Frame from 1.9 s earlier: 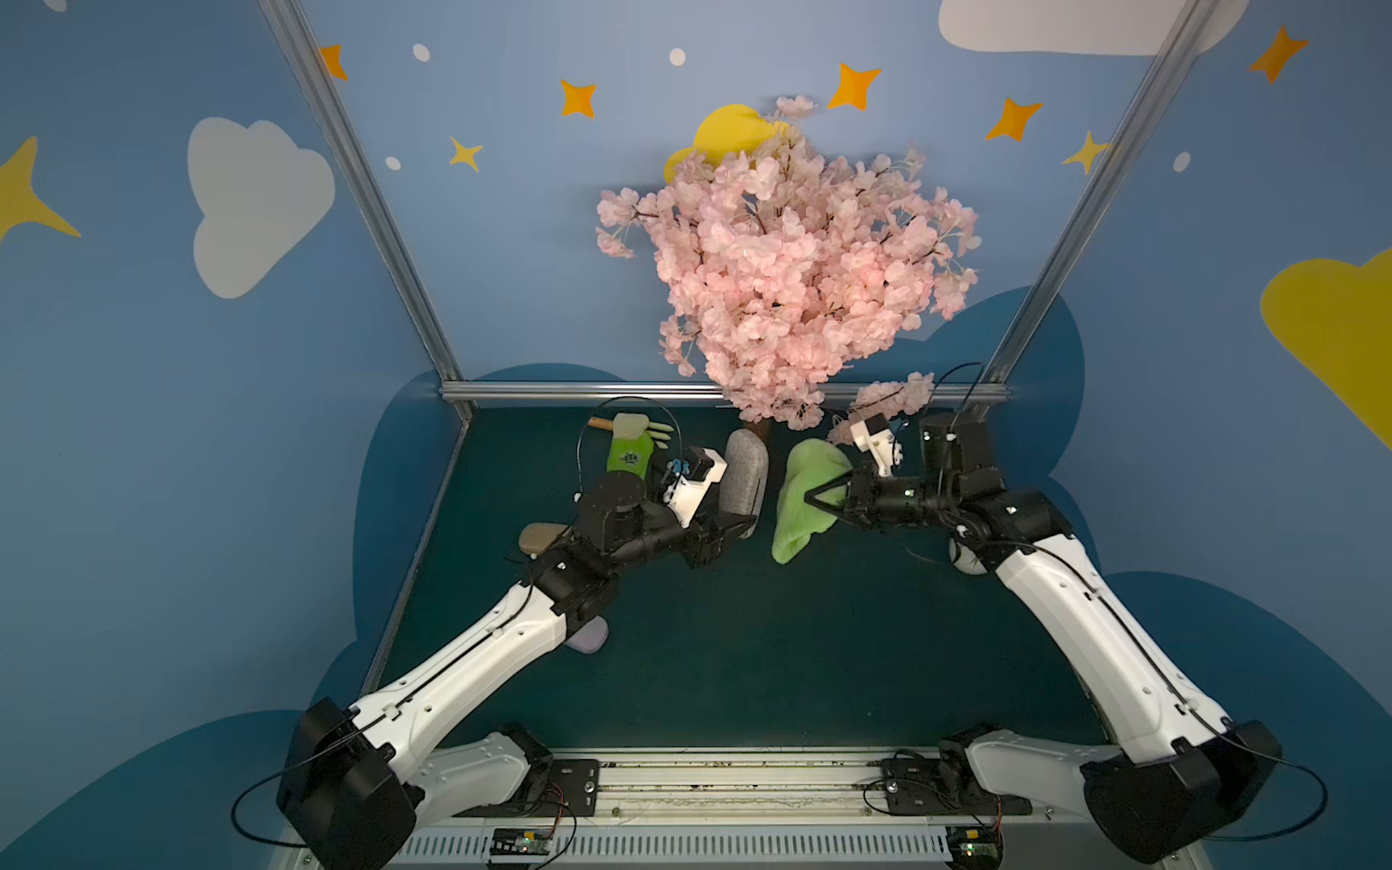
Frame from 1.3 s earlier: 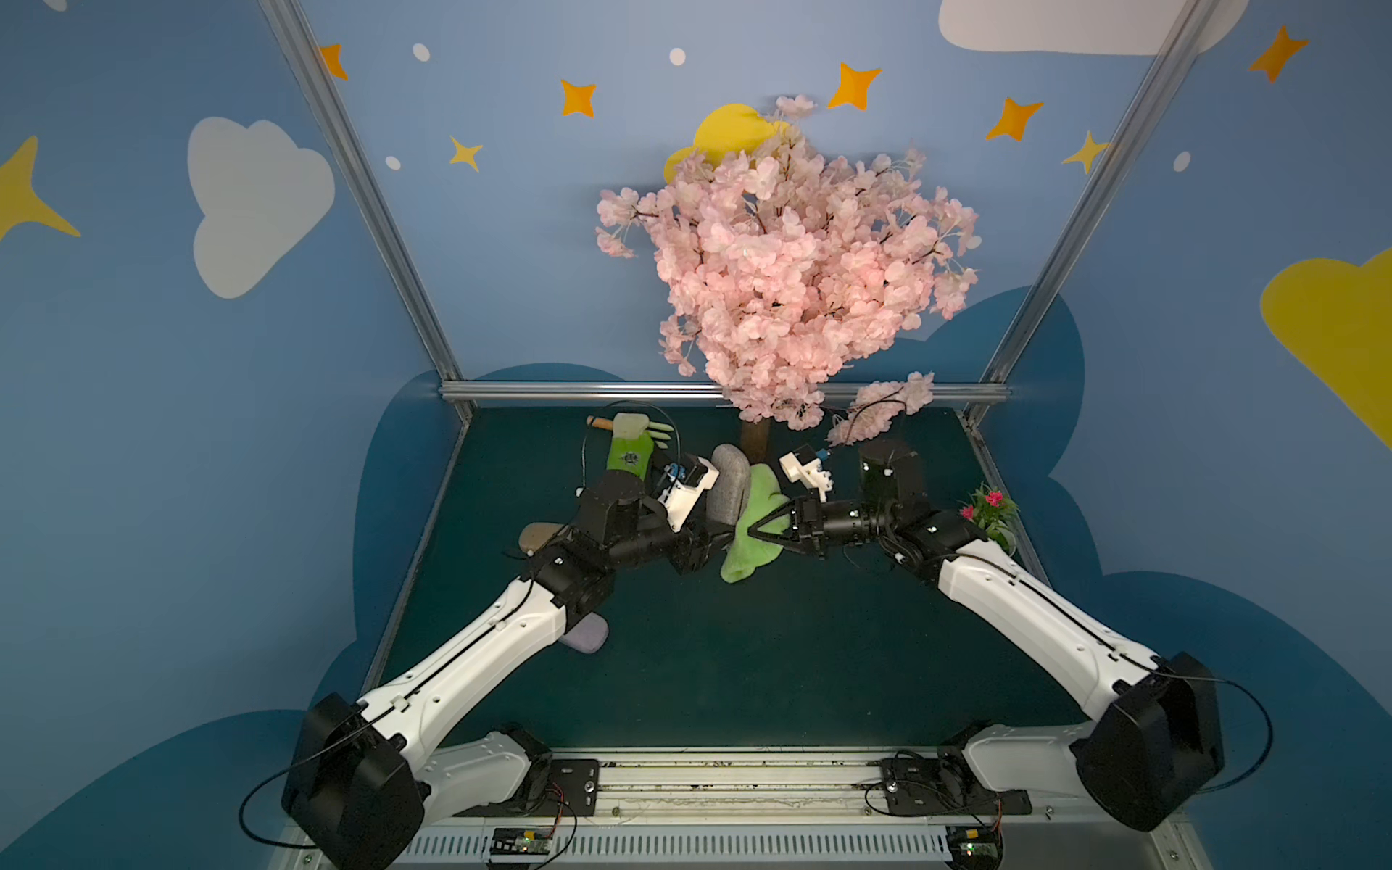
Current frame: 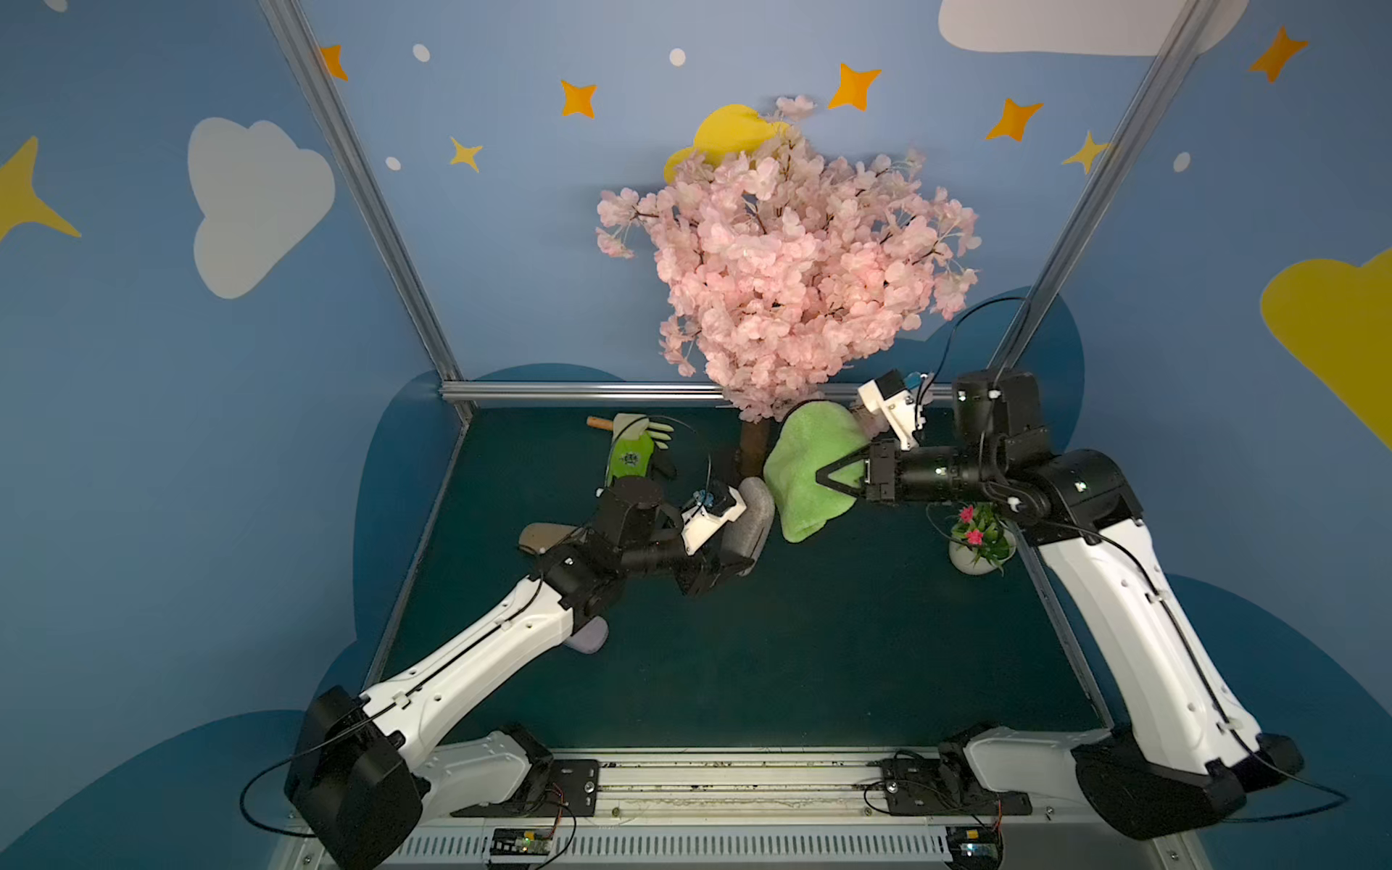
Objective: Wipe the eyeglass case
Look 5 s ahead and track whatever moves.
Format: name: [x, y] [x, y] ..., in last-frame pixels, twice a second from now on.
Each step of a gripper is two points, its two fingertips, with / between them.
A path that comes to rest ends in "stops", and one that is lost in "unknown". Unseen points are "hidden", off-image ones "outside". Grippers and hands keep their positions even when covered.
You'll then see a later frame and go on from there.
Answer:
grey eyeglass case: [746, 526] [748, 561] [753, 598] [751, 592] [745, 565] [740, 553] [738, 565] [746, 598] [746, 622] stops
green cloth: [811, 468] [813, 516] [777, 567] [776, 575] [803, 562] [820, 555] [821, 554] [837, 546] [835, 548] [837, 546] [863, 533]
left gripper: [753, 561]/[737, 550] [745, 584]/[737, 560] [749, 618]/[746, 587] [746, 613]/[742, 583] [739, 586]/[731, 557] [734, 578]/[721, 550] [735, 597]/[714, 572] [757, 620]/[729, 602] [759, 637]/[726, 622] [774, 616]/[742, 602] [774, 602]/[746, 589]
right gripper: [816, 474]/[818, 478] [812, 513]/[815, 517] [769, 566]/[771, 570] [771, 574]/[773, 579] [806, 552]/[808, 557] [825, 541]/[827, 545] [823, 543]/[825, 548] [837, 539]/[840, 544] [835, 544]/[837, 548] [837, 542]/[840, 546] [861, 531]/[863, 537]

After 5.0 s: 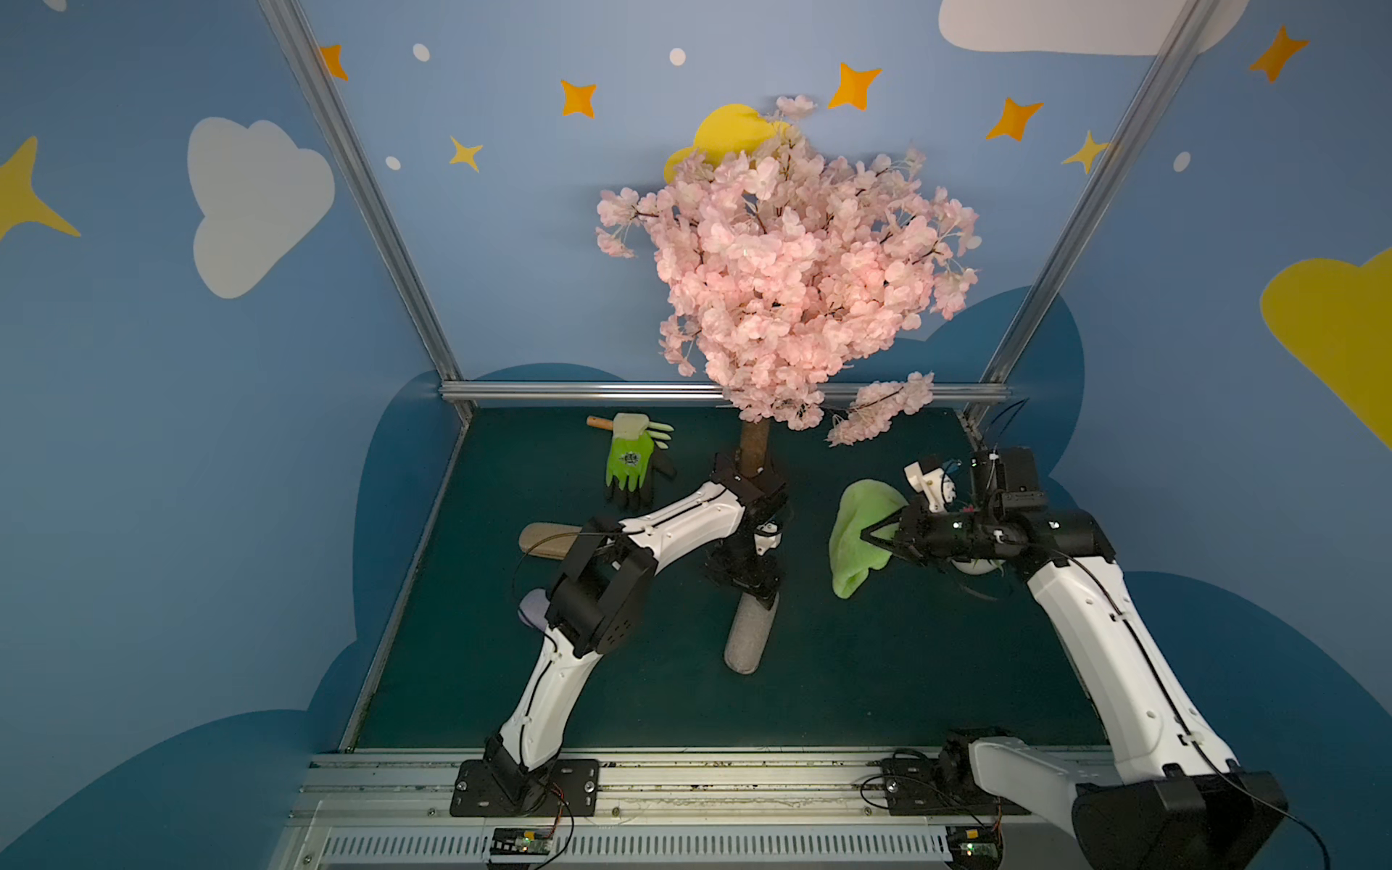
grey eyeglass case: [753, 626] [751, 626] [748, 627] [744, 628] [742, 629] [742, 629] [745, 630] [750, 597] [758, 573] [742, 573] [740, 545]
green cloth: [863, 533] [854, 540] [851, 542] [848, 542] [846, 542] [844, 542] [844, 542] [822, 555] [819, 538] [782, 545] [761, 575]
left gripper: [774, 602]/[746, 589] [783, 595]/[759, 580] [768, 608]/[747, 591] [746, 627]/[728, 606] [729, 643]/[714, 619] [730, 653]/[717, 623] [733, 655]/[719, 624] [743, 620]/[726, 595] [748, 600]/[730, 576] [742, 603]/[721, 579] [739, 575]/[718, 558]
right gripper: [861, 531]/[863, 537] [854, 538]/[856, 543] [851, 539]/[853, 544] [848, 539]/[850, 544] [846, 539]/[848, 543] [844, 538]/[846, 542] [844, 537]/[846, 542] [819, 552]/[821, 556] [811, 539]/[813, 544] [769, 557]/[772, 562] [753, 564]/[755, 569]

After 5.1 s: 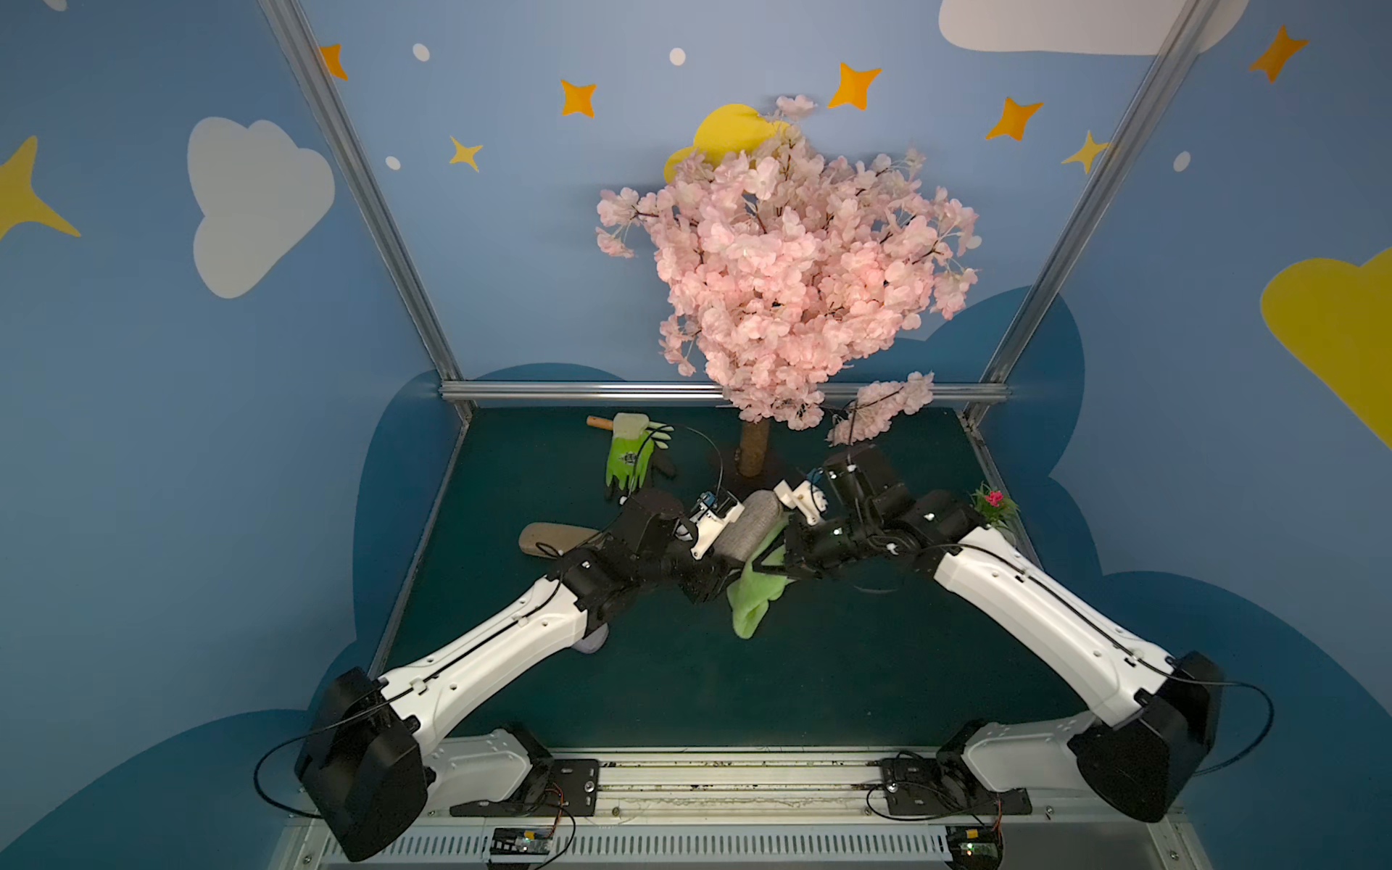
grey eyeglass case: [742, 537] [761, 559] [752, 562] [742, 559] [743, 552] [753, 551] [739, 560] [739, 542] [739, 523] [739, 512] [734, 526]
green cloth: [759, 581] [813, 511] [784, 508] [759, 523] [766, 518] [822, 493] [761, 499] [762, 505] [763, 511] [761, 527] [747, 583]
left gripper: [739, 568]/[718, 552] [766, 587]/[737, 572] [760, 586]/[733, 573] [751, 580]/[727, 569] [749, 576]/[726, 565] [759, 576]/[731, 565] [751, 580]/[725, 572] [752, 565]/[727, 559] [754, 551]/[729, 545] [753, 542]/[730, 537] [747, 556]/[725, 548]
right gripper: [753, 563]/[755, 568] [803, 511]/[805, 515] [773, 527]/[775, 532] [747, 542]/[749, 547] [756, 530]/[759, 536] [833, 492]/[836, 497] [765, 496]/[768, 501] [764, 499]/[766, 505] [762, 502]/[765, 508] [758, 514]/[761, 520] [744, 562]/[747, 567]

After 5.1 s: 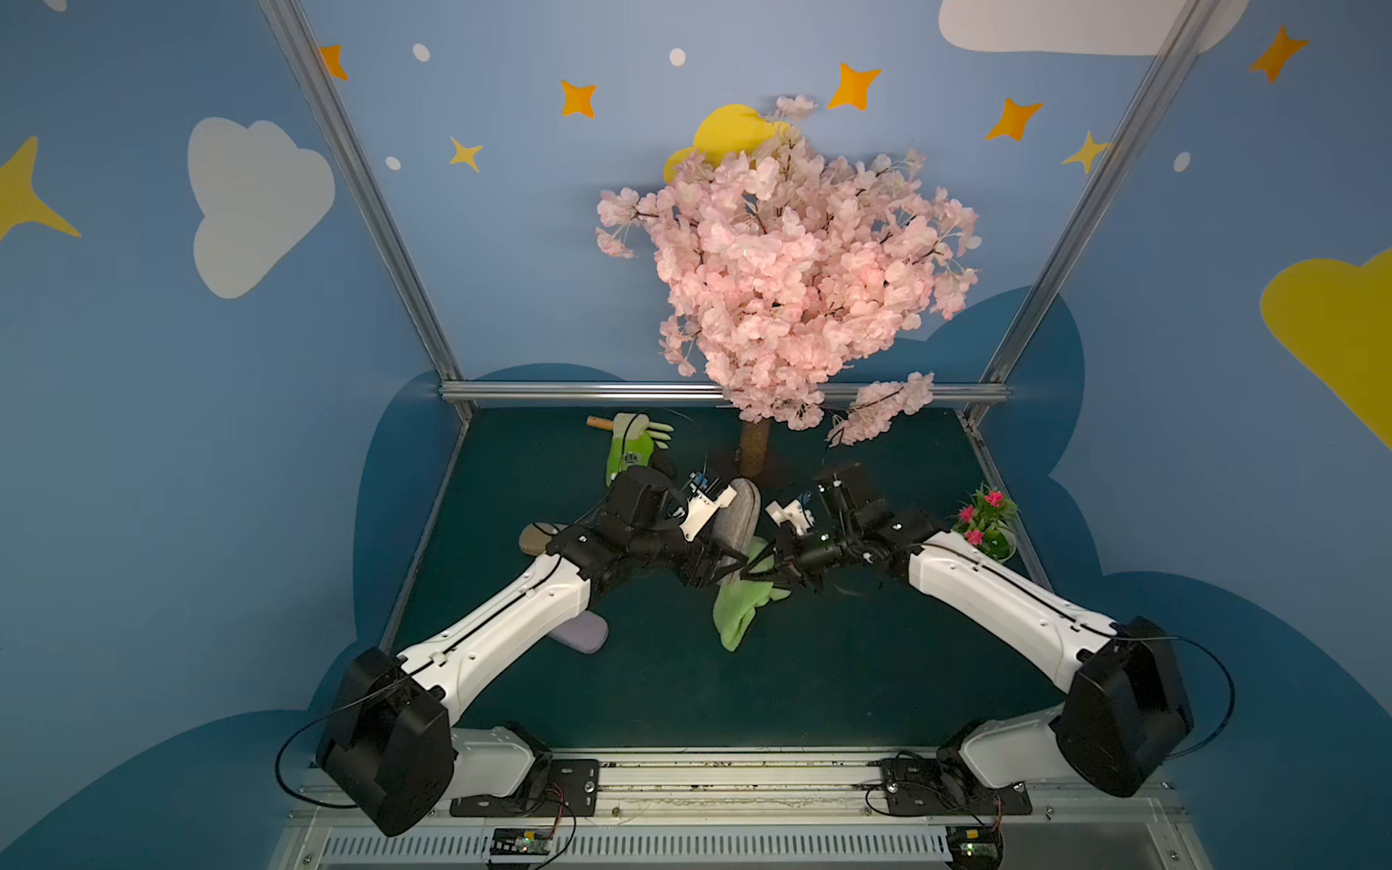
grey eyeglass case: [733, 529] [731, 529] [736, 545] [742, 546] [748, 558] [749, 568] [755, 569] [752, 569] [741, 558] [741, 547] [733, 528]
green cloth: [744, 594] [750, 523] [754, 515] [784, 522] [801, 524] [790, 538] [787, 545] [781, 542] [782, 543] [777, 532] [795, 518]
left gripper: [746, 559]/[724, 550] [743, 555]/[723, 549] [746, 572]/[725, 561] [746, 576]/[725, 562] [751, 583]/[732, 563] [749, 586]/[741, 557] [761, 587]/[754, 558] [759, 588]/[751, 556] [749, 575]/[738, 543] [747, 566]/[732, 539] [734, 552]/[716, 532]
right gripper: [742, 572]/[744, 576] [746, 516]/[748, 520] [756, 515]/[759, 519] [789, 522]/[791, 526] [808, 525]/[810, 529] [797, 545]/[799, 550] [790, 552]/[792, 557] [785, 547]/[787, 552] [791, 548]/[794, 553] [779, 541]/[781, 545] [796, 524]/[798, 529]

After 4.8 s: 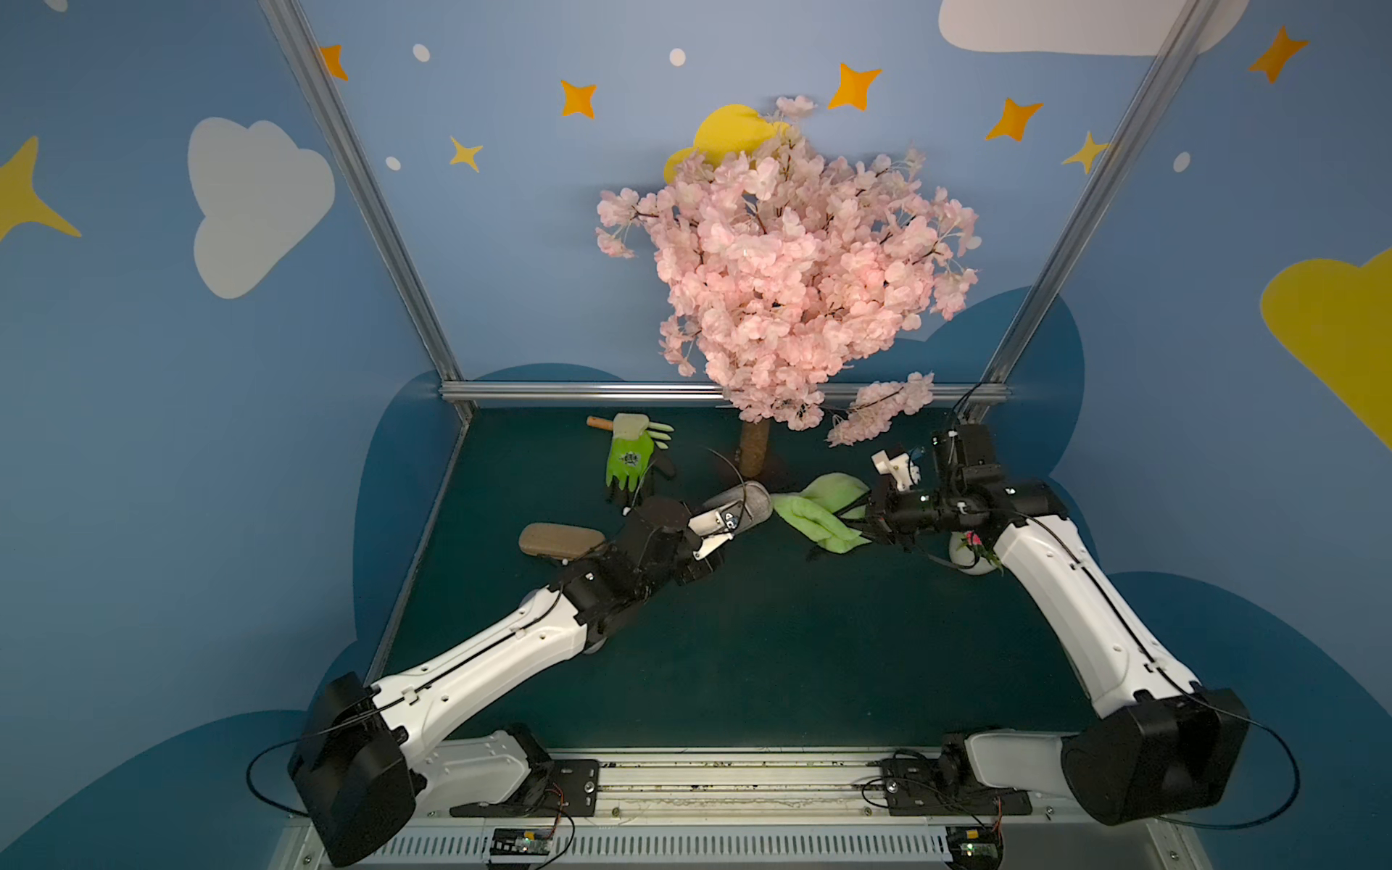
grey eyeglass case: [731, 513] [735, 550] [739, 565] [733, 561] [731, 563] [735, 567] [739, 570] [739, 550] [731, 518] [722, 484] [724, 473]
green cloth: [824, 511] [750, 529] [790, 509] [763, 531] [766, 533] [757, 534] [748, 535] [765, 492] [741, 460] [737, 446] [749, 452]
left gripper: [729, 537]/[711, 511] [742, 574]/[722, 563] [750, 587]/[724, 572] [744, 581]/[720, 570] [744, 581]/[720, 570] [747, 586]/[723, 574] [750, 592]/[726, 579] [753, 569]/[730, 560] [747, 536]/[727, 534] [741, 505]/[721, 505] [741, 498]/[719, 498]
right gripper: [835, 513]/[837, 518] [737, 539]/[739, 546] [787, 505]/[790, 509] [748, 539]/[750, 546] [770, 529]/[772, 533] [754, 536]/[756, 540] [737, 544]/[739, 548] [767, 487]/[769, 491] [746, 458]/[748, 463] [746, 447]/[749, 453] [756, 455]/[758, 461]

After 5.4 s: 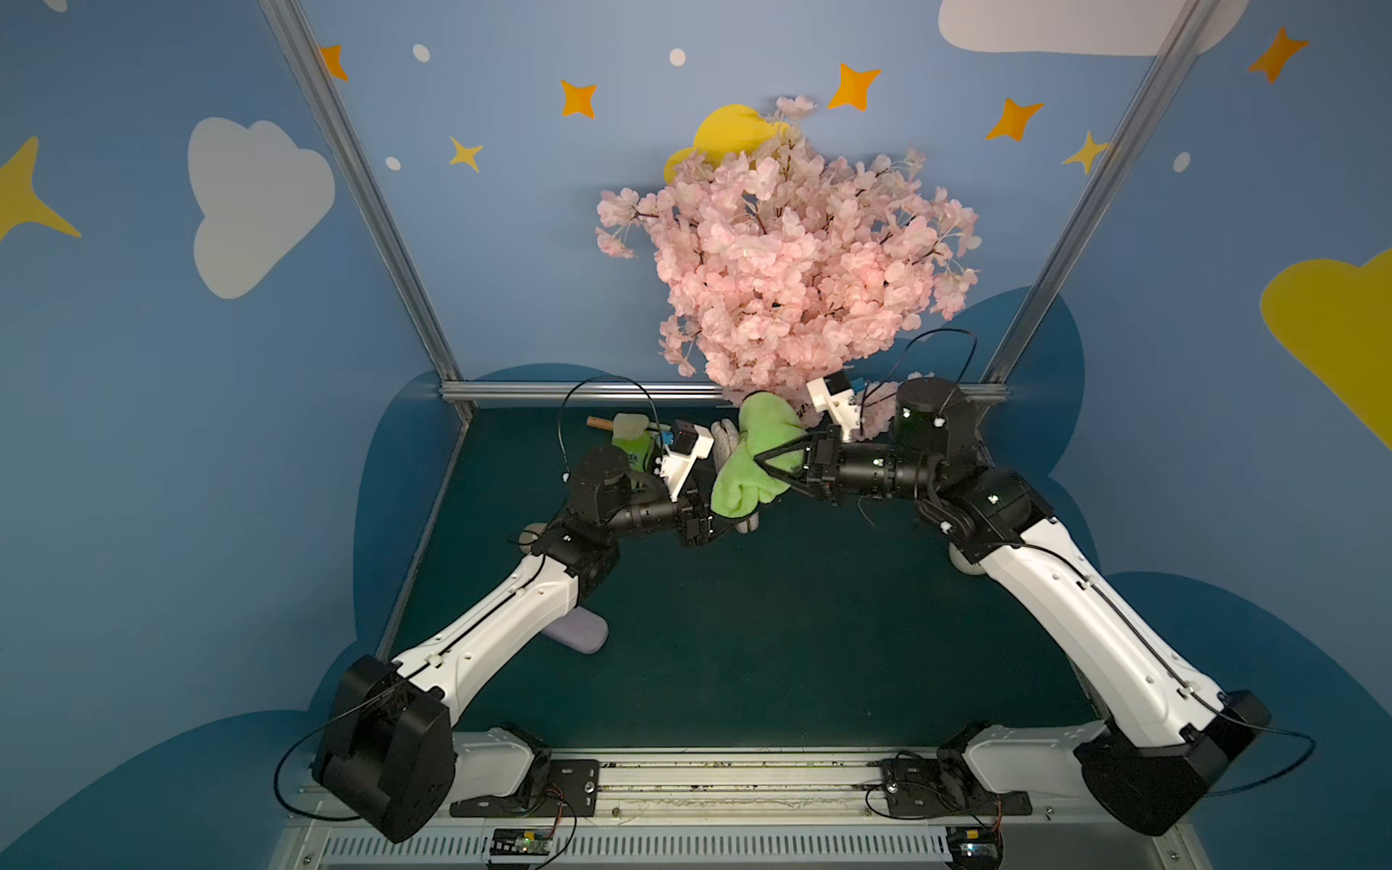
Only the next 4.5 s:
grey eyeglass case: [735, 476] [724, 468] [735, 463] [740, 499] [734, 538] [736, 555] [736, 561] [727, 571] [719, 571] [713, 533]
green cloth: [759, 457] [744, 542] [763, 524] [790, 468] [780, 478] [785, 492] [789, 495] [775, 509] [761, 515] [752, 490]
left gripper: [744, 502]/[724, 502] [746, 496]/[724, 494] [761, 494]/[737, 494] [760, 529]/[736, 526] [749, 563]/[725, 556] [746, 580]/[720, 569] [743, 588]/[717, 574] [734, 596]/[708, 581] [727, 595]/[701, 582] [728, 560]/[707, 556]
right gripper: [755, 457]/[757, 461] [742, 550]/[744, 555] [763, 518]/[766, 522] [791, 462]/[794, 466] [779, 481]/[781, 485] [780, 500]/[783, 505] [783, 499]/[786, 505] [770, 508]/[772, 513] [758, 511]/[760, 515] [751, 489]/[753, 494]

